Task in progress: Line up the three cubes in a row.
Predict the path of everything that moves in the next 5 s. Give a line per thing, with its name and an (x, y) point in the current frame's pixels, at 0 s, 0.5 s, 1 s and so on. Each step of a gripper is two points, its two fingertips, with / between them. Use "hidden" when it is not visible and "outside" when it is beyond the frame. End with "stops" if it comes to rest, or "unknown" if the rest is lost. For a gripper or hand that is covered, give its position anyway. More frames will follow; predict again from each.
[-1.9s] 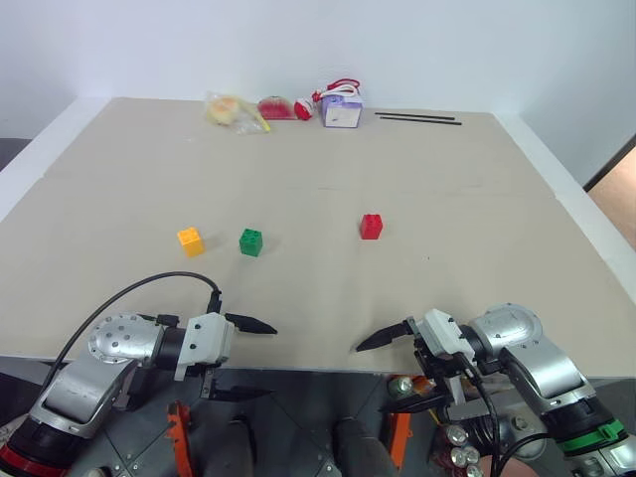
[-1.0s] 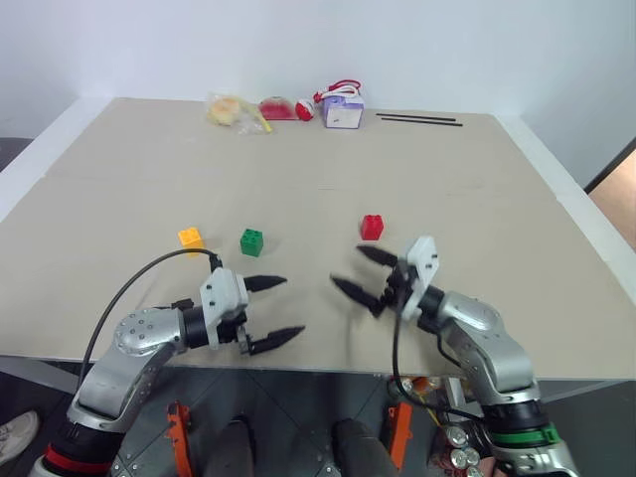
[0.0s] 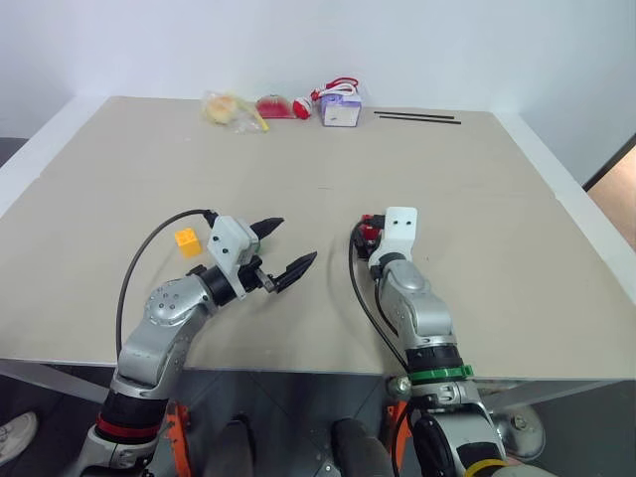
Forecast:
red cube: (371, 228) (372, 225) (357, 276) (353, 296) stops
green cube: (249, 242) (249, 242) (249, 242) (249, 242) (249, 242) (249, 242) (249, 242) (249, 242) (272, 269) (292, 287) (299, 295)
left gripper: (284, 219)/(318, 251) (286, 219)/(320, 251) (287, 261)/(304, 307) (287, 275)/(299, 324) (271, 247)/(298, 284) (228, 225)/(271, 237) (229, 234)/(270, 241) (237, 237)/(259, 241) (263, 262)/(283, 277) (289, 276)/(300, 299) (297, 283)/(305, 308)
right gripper: (378, 221)/(359, 232) (379, 218)/(360, 228) (357, 264)/(351, 286) (350, 282)/(349, 308) (340, 250)/(337, 283) (329, 205)/(315, 236) (322, 203)/(309, 239) (319, 203)/(307, 240) (338, 232)/(337, 277) (351, 249)/(355, 297) (359, 251)/(362, 298)

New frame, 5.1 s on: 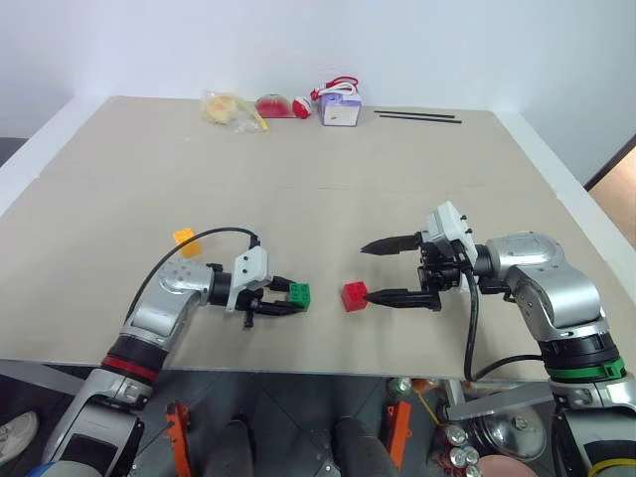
yellow cube: (189, 242) (189, 242) hidden hidden hidden hidden hidden (258, 285) (249, 296) (236, 302) (234, 303)
left gripper: (297, 284)/(305, 309) (303, 282)/(307, 314) (243, 249)/(266, 264) (183, 215)/(225, 215) (173, 231)/(217, 227) (179, 240)/(208, 239) (190, 246)/(213, 248) (252, 279)/(267, 297) (246, 288)/(254, 312) (233, 292)/(240, 316) (235, 288)/(239, 318)
right gripper: (360, 250)/(363, 297) (361, 249)/(364, 296) (347, 230)/(348, 275) (333, 211)/(333, 255) (328, 208)/(328, 251) (327, 204)/(326, 244) (329, 207)/(329, 246) (351, 228)/(357, 271) (357, 236)/(360, 281) stops

